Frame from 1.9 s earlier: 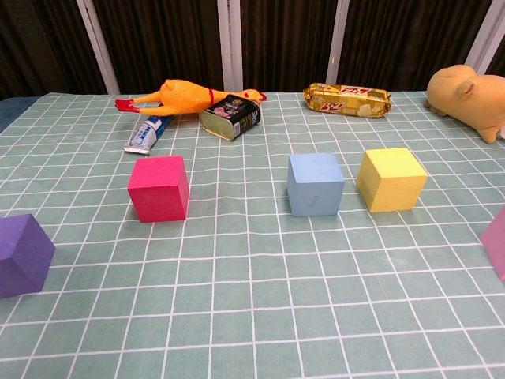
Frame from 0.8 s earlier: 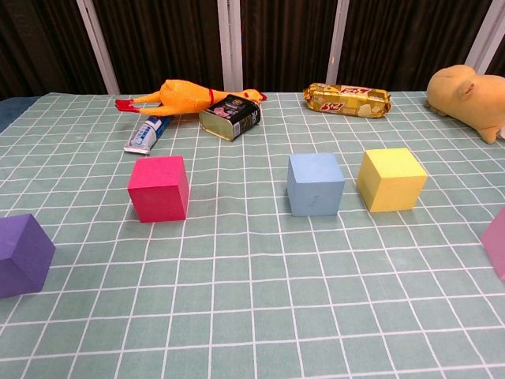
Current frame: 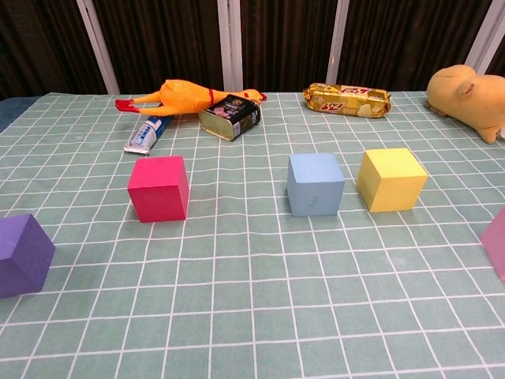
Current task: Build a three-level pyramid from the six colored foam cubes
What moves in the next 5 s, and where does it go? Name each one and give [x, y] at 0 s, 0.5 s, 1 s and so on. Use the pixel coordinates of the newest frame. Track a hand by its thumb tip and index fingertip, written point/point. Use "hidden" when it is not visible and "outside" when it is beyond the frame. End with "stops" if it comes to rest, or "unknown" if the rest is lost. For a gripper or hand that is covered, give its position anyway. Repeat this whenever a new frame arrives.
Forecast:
red foam cube: [159, 189] [159, 189] [159, 189] [159, 189] [161, 185] [188, 164] [225, 169] [251, 175] [262, 183] [270, 187] [270, 186]
left robot hand: outside [98, 176]/[121, 127] [114, 189]/[133, 142] [135, 194]/[151, 150] [150, 189]/[161, 155] [178, 168]/[186, 134] [219, 173]/[221, 139] [246, 179]/[244, 145] [258, 188]/[257, 154] [265, 193]/[264, 159] [266, 193]/[264, 159]

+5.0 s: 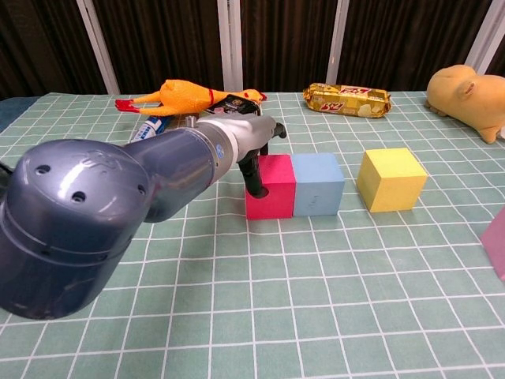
left robot hand: [266, 193]/[264, 159] [267, 193]/[264, 159] [269, 191]/[265, 158] [270, 190]/[267, 157] [270, 193]/[269, 157] [267, 202]/[271, 155] [262, 195]/[268, 140] [229, 161]/[235, 97] [77, 128]/[96, 53] outside outside
right robot hand: outside outside outside outside outside outside outside outside outside [484, 185]/[451, 112] [451, 191]/[422, 132]

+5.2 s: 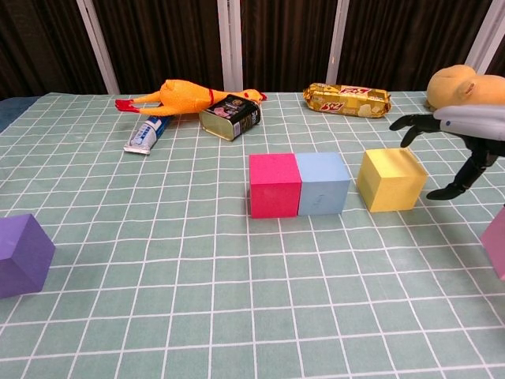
red foam cube: [275, 186] [275, 186] [275, 186] [275, 186] [275, 186] [274, 186] [269, 188] [266, 189] stops
yellow foam cube: [391, 180] [385, 174] [389, 180] [388, 180] [382, 179] [372, 176] [362, 181] [359, 182] stops
right robot hand: [428, 196]/[403, 145] [406, 189]/[385, 142] [401, 182]/[380, 133] [399, 189]/[383, 150] [390, 185]/[378, 149] [375, 183]/[369, 146] [364, 188]/[360, 151] [360, 189]/[357, 152] stops

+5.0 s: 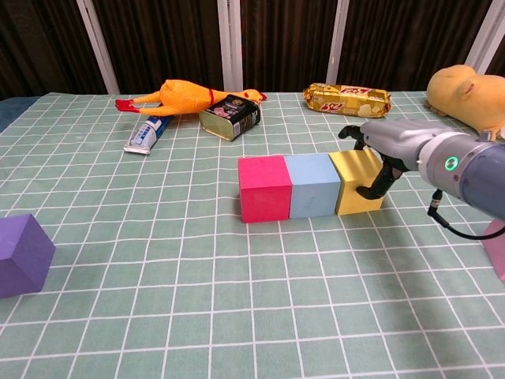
red foam cube: [264, 189] [264, 189] [264, 189] [264, 189] [264, 189] [264, 189] [264, 189] [263, 189] [258, 190] [252, 190] [252, 190]
light blue foam cube: [311, 186] [311, 186] [311, 186] [311, 186] [311, 186] [311, 186] [311, 186] [310, 186] [305, 187] [301, 188] [301, 188]
yellow foam cube: [357, 182] [358, 181] [359, 181] [359, 181] [359, 181] [359, 181] [358, 181] [355, 181] [351, 183] [346, 185] [346, 185]
right robot hand: [357, 189]/[357, 152] [358, 192]/[351, 149] [361, 192]/[343, 139] [378, 188]/[358, 133] [401, 194]/[381, 141] [407, 208]/[387, 156] [405, 222]/[385, 168] [399, 228]/[381, 173] [397, 229]/[378, 174] [398, 225]/[378, 169] [430, 201]/[403, 141]

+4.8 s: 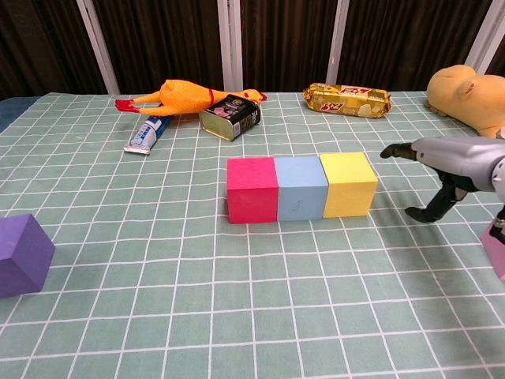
pink foam cube: [497, 242] [497, 242] [497, 242] [497, 242] [497, 242] [493, 225] [434, 129] [375, 135] [331, 136] [325, 143] [327, 146]
right robot hand: [407, 211]/[382, 155] [463, 187]/[436, 120] [502, 223]/[466, 150] [503, 245]/[481, 182] [503, 249]/[499, 189] [503, 233]/[492, 167] [447, 137]/[432, 88] [379, 140]/[369, 97] [328, 140]/[322, 101] [321, 146]/[316, 107] [323, 150]/[317, 111]

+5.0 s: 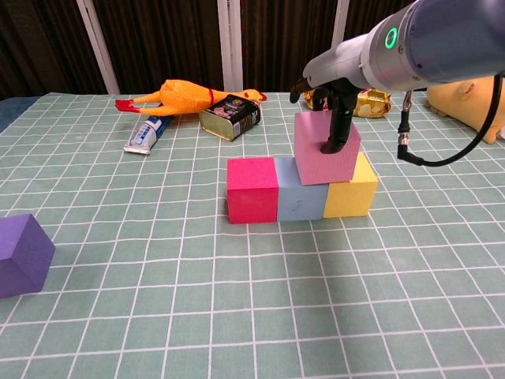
right robot hand: [323, 150]/[317, 111] [325, 150]/[320, 111] [330, 147]/[324, 109] [333, 150]/[326, 111] [334, 151]/[325, 113] [333, 154]/[322, 113] [334, 158]/[316, 107] [346, 155]/[317, 101] [433, 130]/[399, 67] outside outside

